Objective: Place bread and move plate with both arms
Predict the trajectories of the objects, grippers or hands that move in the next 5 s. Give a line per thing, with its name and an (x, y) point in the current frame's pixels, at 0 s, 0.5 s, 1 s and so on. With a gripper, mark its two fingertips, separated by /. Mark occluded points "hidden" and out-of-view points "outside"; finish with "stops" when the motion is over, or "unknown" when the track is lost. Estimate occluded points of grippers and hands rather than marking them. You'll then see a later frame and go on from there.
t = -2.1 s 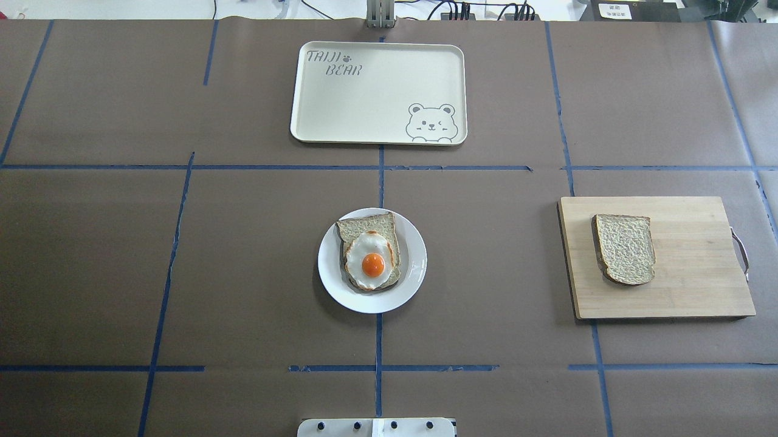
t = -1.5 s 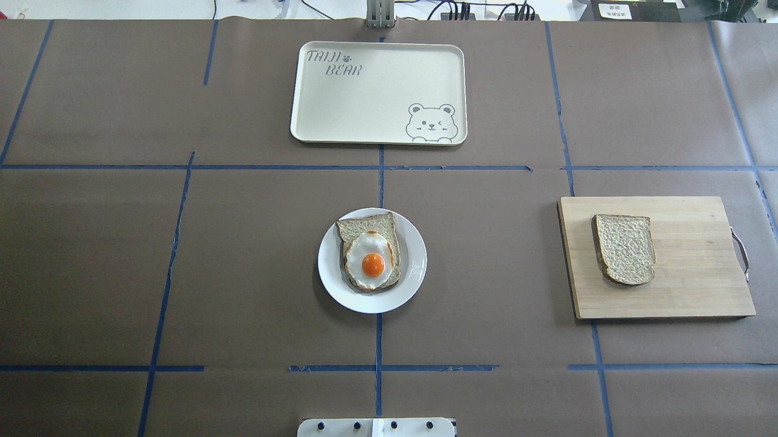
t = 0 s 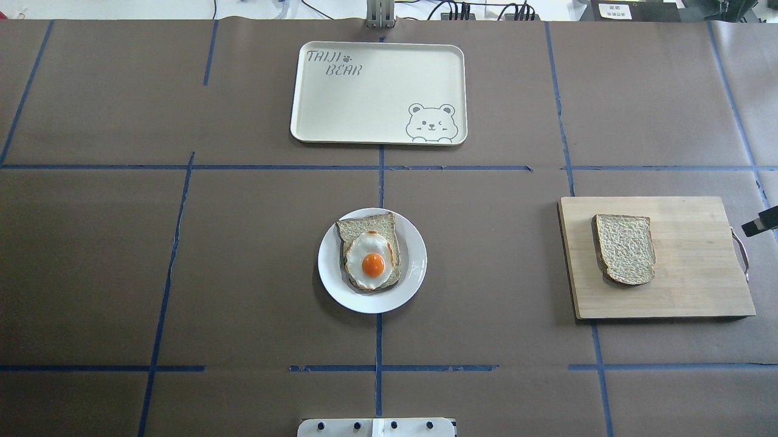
plain bread slice: (624, 249) (624, 249) (624, 249) (624, 249) (624, 249) (623, 248) (623, 248) (623, 248) (614, 252) (588, 242) (537, 227)
robot's right gripper: (750, 232)/outside (670, 227)/(707, 228) (637, 231)/(669, 238) (626, 242)/(651, 247) (630, 241)/(656, 247) (633, 241)/(658, 247) (639, 244)/(653, 247) (647, 247)/(648, 247) (641, 247)/(642, 248) (627, 244)/(628, 244) (570, 215)/(571, 215)

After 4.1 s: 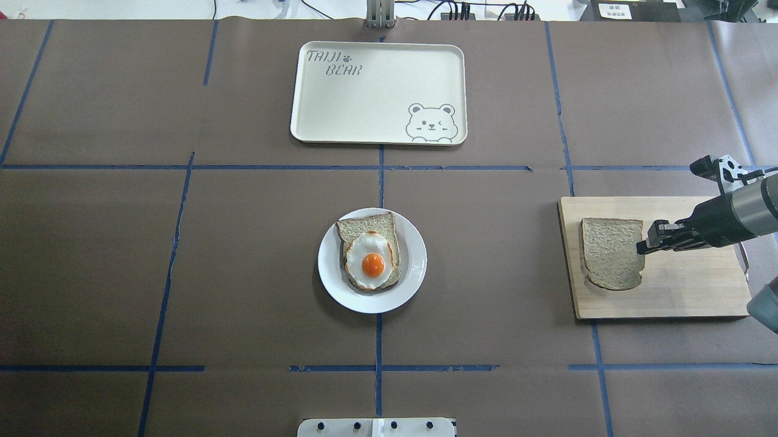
plain bread slice: (611, 252) (584, 240) (524, 224) (433, 232) (390, 239) (378, 240) (376, 247) (373, 250) stops
robot's right gripper: (639, 248)/(641, 249) (621, 240)/(622, 240) (556, 213)/(557, 213) (455, 222)/(456, 223) (406, 232)/(407, 232) (403, 232)/(404, 233) (404, 240)/(405, 240) (400, 247)/(401, 247) (396, 247)/(397, 247) (396, 240)/(397, 240) (393, 237)/(396, 237)

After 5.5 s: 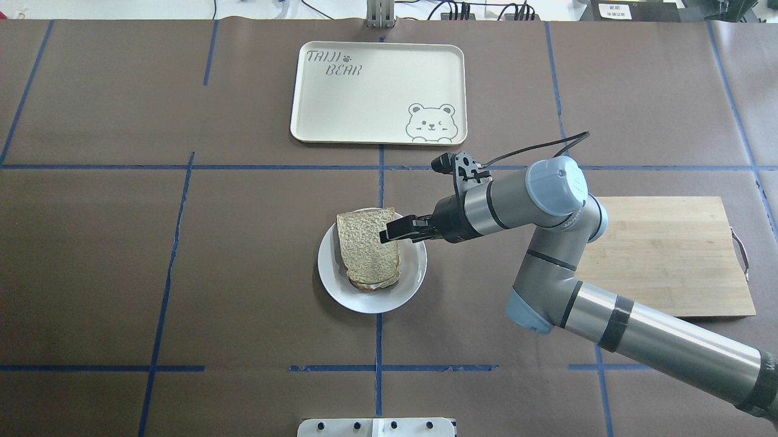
robot's left gripper: outside outside (27, 187)/(68, 178) (162, 218)/(199, 203) (246, 241)/(273, 220) (286, 260)/(305, 239) (310, 271)/(324, 254) (319, 271)/(331, 257) (326, 272)/(337, 258) (331, 270)/(340, 260) (337, 270)/(345, 262)
robot's right gripper: (385, 237)/(412, 237) (430, 211)/(464, 215) (521, 176)/(557, 187) (618, 161)/(654, 172) (650, 153)/(686, 164) (651, 154)/(687, 165) stops

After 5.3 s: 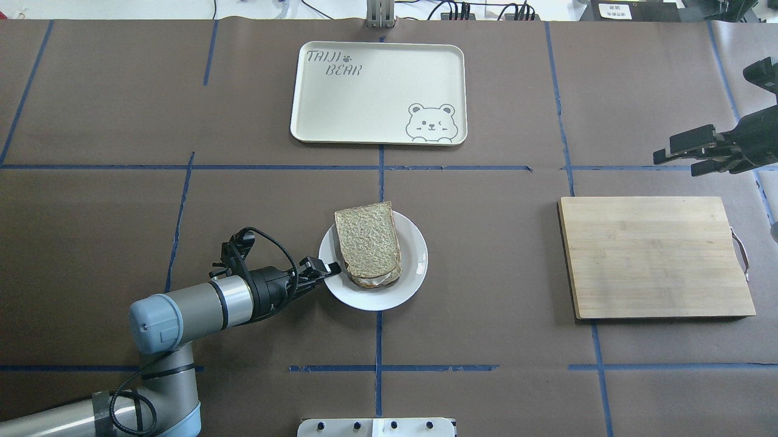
plain bread slice: (367, 240) (372, 230) (377, 183) (375, 117) (374, 87) (370, 77) stops
round white plate: (373, 259) (378, 251) (384, 205) (384, 138) (384, 106) (381, 94) stops
bread slice with fried egg: (370, 250) (375, 242) (380, 198) (379, 133) (378, 101) (375, 90) stops
robot's left gripper: (341, 268)/(343, 265) (347, 263)/(348, 262) (349, 214)/(350, 213) (357, 153)/(358, 151) (361, 120)/(362, 118) (357, 115)/(358, 114) (359, 115)/(360, 112) (351, 122)/(357, 109) (328, 127)/(337, 110) (274, 133)/(290, 119) (170, 144)/(196, 142)
robot's right gripper: (655, 160)/(691, 170) (656, 160)/(692, 171) (660, 163)/(695, 174) (667, 166)/(702, 178) (668, 166)/(703, 178) (670, 164)/(705, 176) (671, 165)/(706, 176) (672, 166)/(707, 177) (679, 166)/(714, 177) (710, 161)/(746, 169) (760, 156)/outside

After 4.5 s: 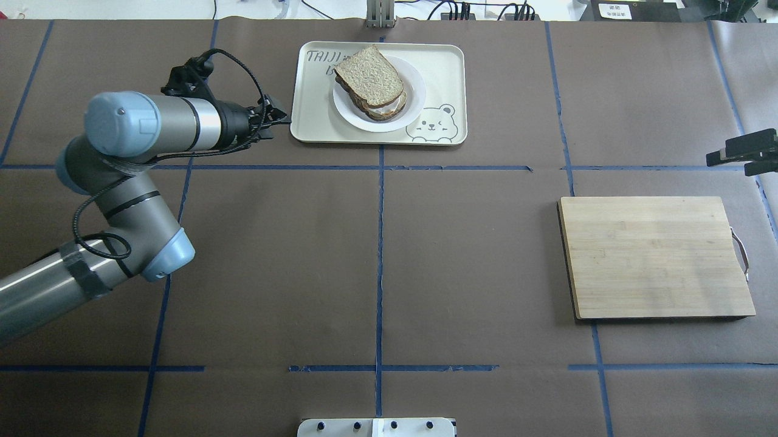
robot's left gripper: (273, 133)/(290, 119) (169, 144)/(195, 142) outside/(16, 133) outside outside outside outside stops
robot's right gripper: (710, 161)/(746, 169) (761, 156)/outside outside outside outside outside outside stops

